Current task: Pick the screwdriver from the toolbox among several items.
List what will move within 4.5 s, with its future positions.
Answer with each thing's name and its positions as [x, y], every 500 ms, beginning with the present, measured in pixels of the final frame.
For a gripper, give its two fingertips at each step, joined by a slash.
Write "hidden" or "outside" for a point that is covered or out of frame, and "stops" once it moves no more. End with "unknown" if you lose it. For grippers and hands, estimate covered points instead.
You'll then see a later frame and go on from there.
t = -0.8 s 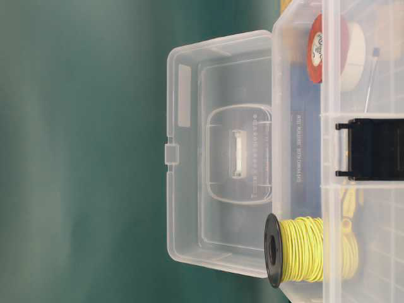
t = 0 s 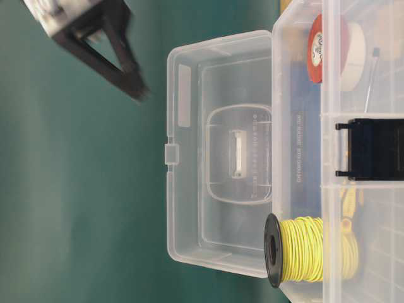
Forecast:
yellow and black screwdriver: [359, 151] [359, 151] [358, 152] [332, 146] [242, 124] hidden hidden hidden hidden hidden
black robot gripper: [148, 93]/[141, 101] [268, 157]/[264, 162] [349, 189]/[345, 195] [337, 178]/[333, 184] [247, 163]/[240, 167] outside outside outside [263, 129]/[258, 135] outside

